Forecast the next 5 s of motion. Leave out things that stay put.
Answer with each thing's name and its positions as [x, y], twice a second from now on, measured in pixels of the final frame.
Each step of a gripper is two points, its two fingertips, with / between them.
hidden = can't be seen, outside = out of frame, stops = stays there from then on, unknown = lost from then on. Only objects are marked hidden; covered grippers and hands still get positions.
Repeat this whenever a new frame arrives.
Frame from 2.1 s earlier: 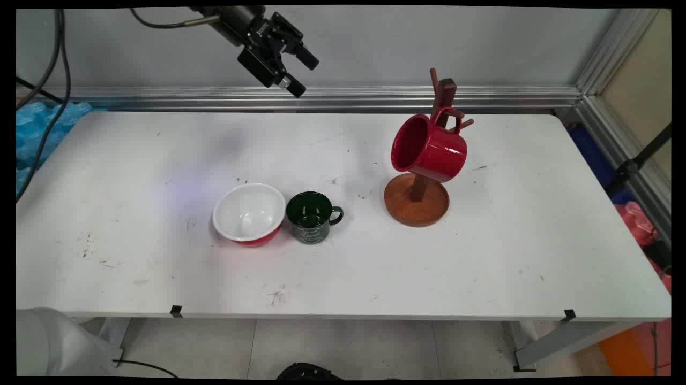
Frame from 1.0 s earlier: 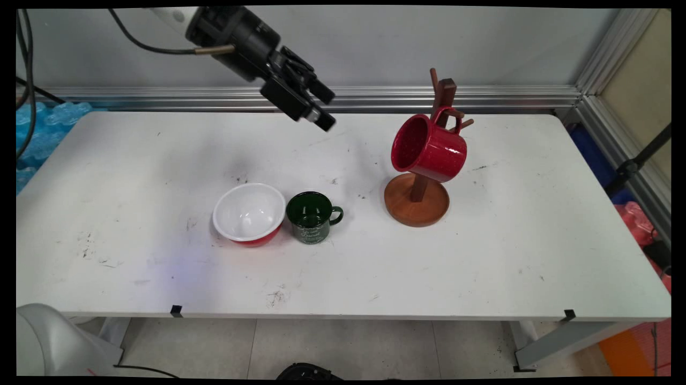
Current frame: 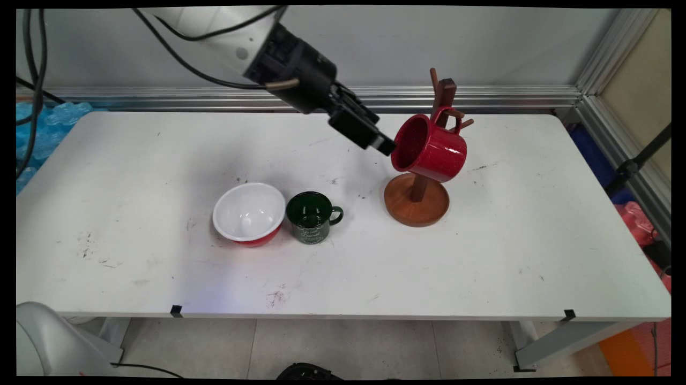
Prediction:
black robot gripper: [391, 150]/[376, 121] [422, 162]/[405, 132] [444, 170]/[424, 140] [458, 175]/[436, 146] [457, 176]/[439, 150] [448, 169]/[439, 154] [439, 161]/[436, 156] [440, 157]/[436, 152] [443, 157]/[439, 152] [447, 160]/[443, 154] [435, 158]/[432, 151]

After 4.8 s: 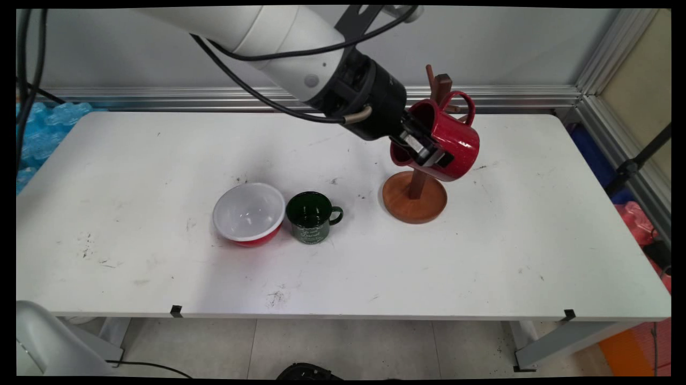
red mug: [437, 138] [406, 128] [375, 119] [345, 104] [322, 82] [314, 70] [318, 77] [324, 90] [326, 103] [321, 116] [316, 127]
black robot gripper: [449, 161]/[446, 155] [413, 152]/[412, 145] [377, 142]/[378, 135] [342, 127]/[344, 120] [316, 103]/[319, 97] [303, 91]/[308, 86] [304, 98]/[308, 94] [309, 109]/[313, 106] [310, 120]/[314, 117] [305, 131]/[310, 128] [300, 142]/[305, 139]

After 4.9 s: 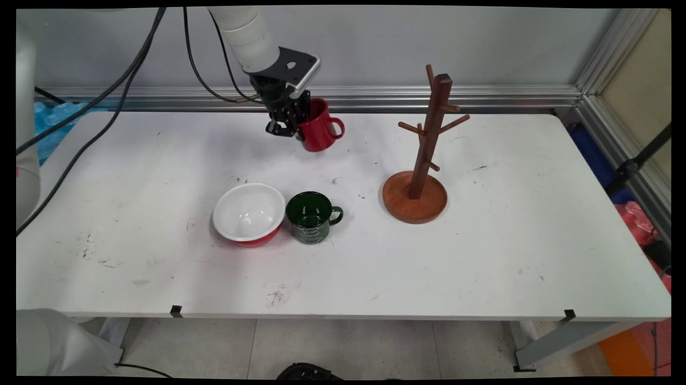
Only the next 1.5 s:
red mug: [317, 124] [314, 135] [311, 143] [310, 147]
black robot gripper: [301, 139]/[305, 136] [298, 149]/[303, 146] [295, 157]/[299, 154] [293, 161]/[298, 158]

